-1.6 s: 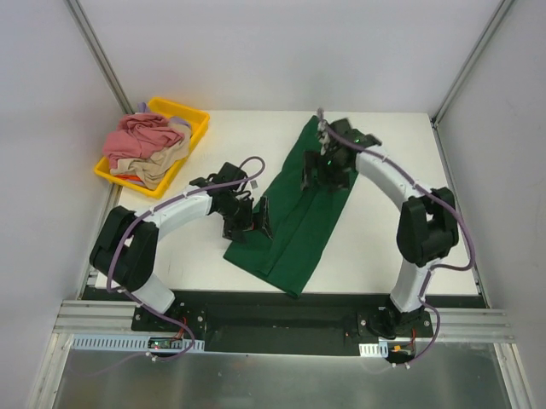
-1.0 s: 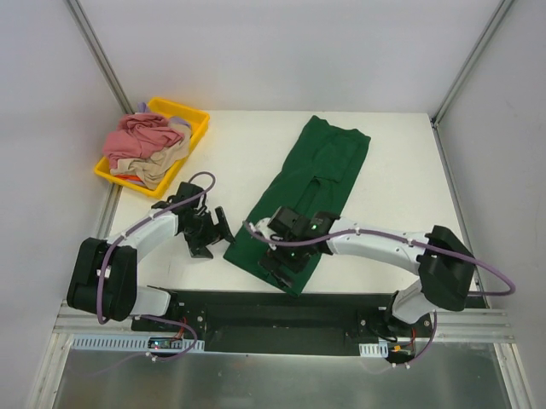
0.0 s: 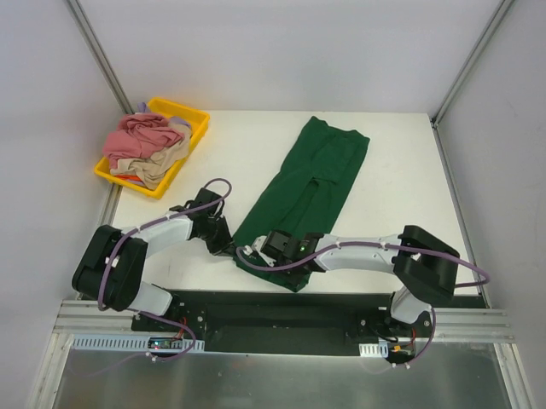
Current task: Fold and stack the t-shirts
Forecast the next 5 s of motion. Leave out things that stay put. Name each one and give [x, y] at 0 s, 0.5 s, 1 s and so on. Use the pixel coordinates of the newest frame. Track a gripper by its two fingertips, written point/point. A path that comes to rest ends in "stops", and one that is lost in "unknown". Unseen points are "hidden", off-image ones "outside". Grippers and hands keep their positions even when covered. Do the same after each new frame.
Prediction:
dark green t-shirt: [304, 204] [304, 198] [304, 189] [305, 185] stops
robot's left gripper: [236, 254]/[237, 253] [229, 252]/[230, 252] [256, 195]/[257, 195] [272, 173]/[273, 173] [273, 171]/[274, 171] [269, 169]/[273, 167] [239, 171]/[264, 160] [213, 193]/[239, 179] [221, 196]/[244, 184] [239, 197]/[250, 191] [246, 195]/[248, 194]
robot's right gripper: [291, 281]/[291, 281] [280, 288]/[280, 288] [302, 237]/[302, 237] [317, 214]/[317, 214] [319, 203]/[319, 203] [320, 197]/[323, 196] [308, 194]/[331, 184] [281, 188]/[301, 180] [288, 210]/[307, 194] [284, 247]/[299, 228] [291, 244]/[302, 231]

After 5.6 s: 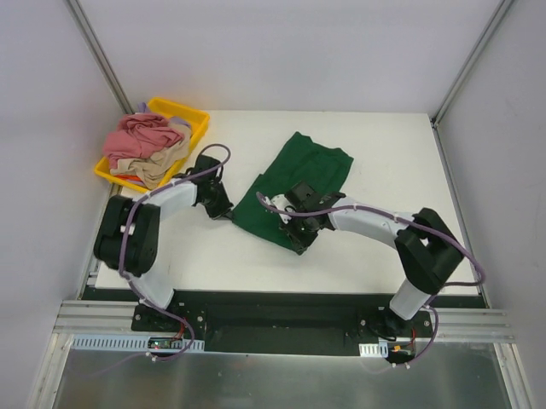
dark green t-shirt: [296, 192] [283, 233] [283, 243] [288, 238] [292, 230] [295, 226] [295, 226] [298, 225] [296, 226] [296, 225] [299, 222]
robot's left gripper: [233, 216]/[234, 216] [217, 239]/[218, 239] [220, 227]/[220, 227] [245, 196]/[246, 196] [269, 180]/[270, 179] [263, 180]/[288, 170] [287, 186]/[312, 179] [274, 201]/[298, 193] [256, 186]/[283, 179] [211, 218]/[239, 208] [210, 225]/[237, 216]
robot's right gripper: [295, 248]/[295, 248] [288, 274]/[288, 274] [296, 271]/[296, 271] [321, 242]/[321, 242] [336, 227]/[336, 227] [338, 222]/[363, 222] [308, 229]/[330, 226] [313, 213]/[336, 214] [336, 181]/[363, 181] [324, 233]/[350, 237] [326, 231]/[331, 231]

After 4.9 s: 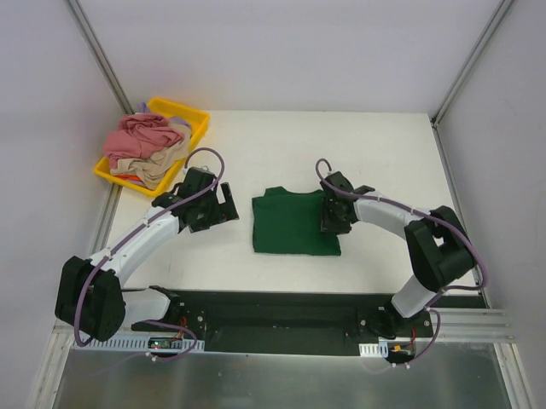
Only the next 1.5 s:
dark green t-shirt: [295, 222] [332, 220] [390, 225] [413, 226]
robot's left gripper: [209, 225]/[237, 216] [206, 222]/[233, 213] [197, 208]/[224, 197] [196, 208]/[222, 196]
robot's right gripper: [325, 232]/[334, 233] [366, 222]/[366, 222] [430, 230]/[430, 230] [448, 236]/[457, 235]

